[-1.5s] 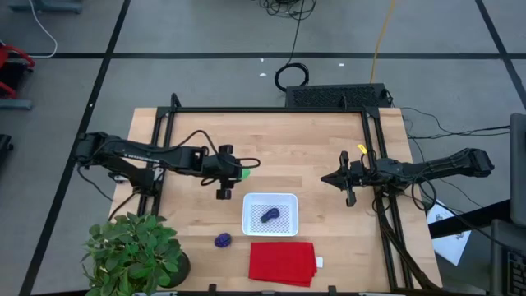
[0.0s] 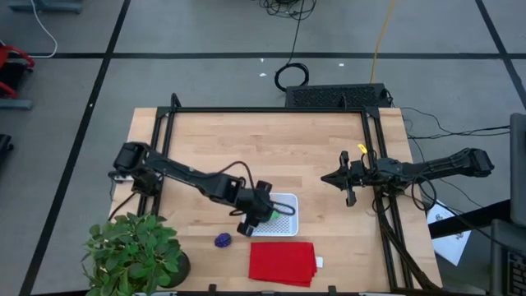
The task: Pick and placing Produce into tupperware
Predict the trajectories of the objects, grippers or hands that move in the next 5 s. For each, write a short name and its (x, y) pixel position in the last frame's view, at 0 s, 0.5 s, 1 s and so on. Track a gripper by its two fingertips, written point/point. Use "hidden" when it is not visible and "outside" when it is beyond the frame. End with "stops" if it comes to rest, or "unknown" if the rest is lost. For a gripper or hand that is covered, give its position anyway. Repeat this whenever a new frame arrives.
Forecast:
green toy fruit: (272, 215) (277, 214) (273, 215) (268, 216) (266, 217) (264, 218) (263, 221) (262, 224) stops
robot's left gripper: (272, 208)/(267, 219) (278, 210)/(273, 221) (269, 209)/(265, 220) (273, 209)/(268, 220) (265, 212)/(261, 222) (264, 212)/(260, 223) (263, 216)/(259, 226) (263, 218)/(258, 228) (262, 221)/(257, 231) stops

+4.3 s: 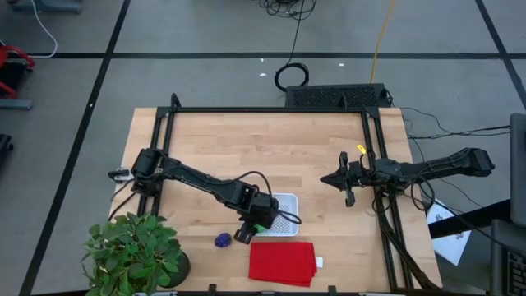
robot's left gripper: (262, 221)/(257, 231) (263, 222)/(258, 232) (265, 221)/(259, 234) (266, 215)/(260, 229) (258, 210)/(258, 210) (256, 203)/(256, 203) (235, 183)/(235, 183) (221, 185)/(221, 185) (219, 201)/(219, 201) (222, 221)/(222, 221) (225, 227)/(225, 227)

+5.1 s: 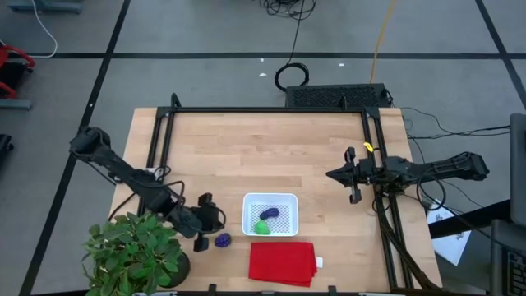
robot's left gripper: (225, 228)/(225, 228) (219, 241)/(219, 241) (219, 243)/(219, 247) (221, 237)/(220, 259) (220, 227)/(222, 249) (220, 228)/(222, 250) (225, 230)/(226, 252) (226, 230)/(227, 252) (227, 229)/(228, 246) (225, 236)/(224, 247) (225, 226)/(224, 237)

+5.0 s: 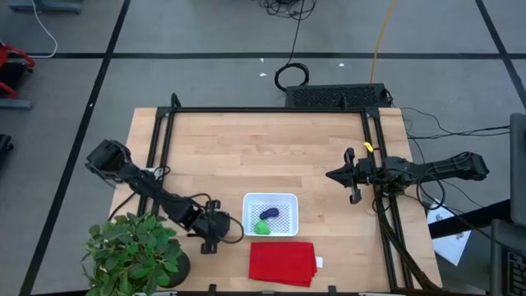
purple toy grapes: hidden hidden hidden hidden (219, 211) (238, 208) hidden (282, 219) (282, 220) stops
robot's left gripper: (225, 226)/(224, 237) (224, 217)/(222, 229) (221, 212)/(219, 223) (220, 206)/(219, 218) (226, 202)/(225, 214) (246, 201)/(244, 213) (273, 210)/(269, 222) (288, 212)/(284, 223) (287, 215)/(284, 226) (284, 213)/(282, 225) (282, 212)/(280, 223)

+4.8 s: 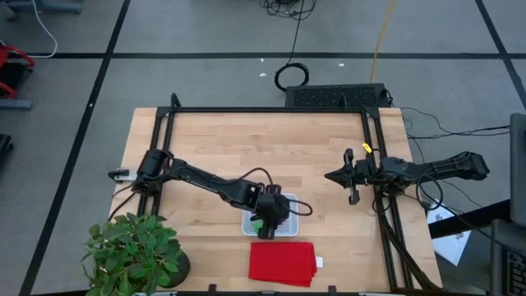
robot's left gripper: (283, 211)/(281, 223) (282, 213)/(280, 224) (284, 214)/(282, 225) (284, 218)/(281, 230) (284, 217)/(280, 231) (284, 211)/(279, 225) (269, 211)/(269, 211) (264, 187)/(264, 187) (249, 171)/(249, 171) (224, 166)/(224, 166) (212, 182)/(212, 182)

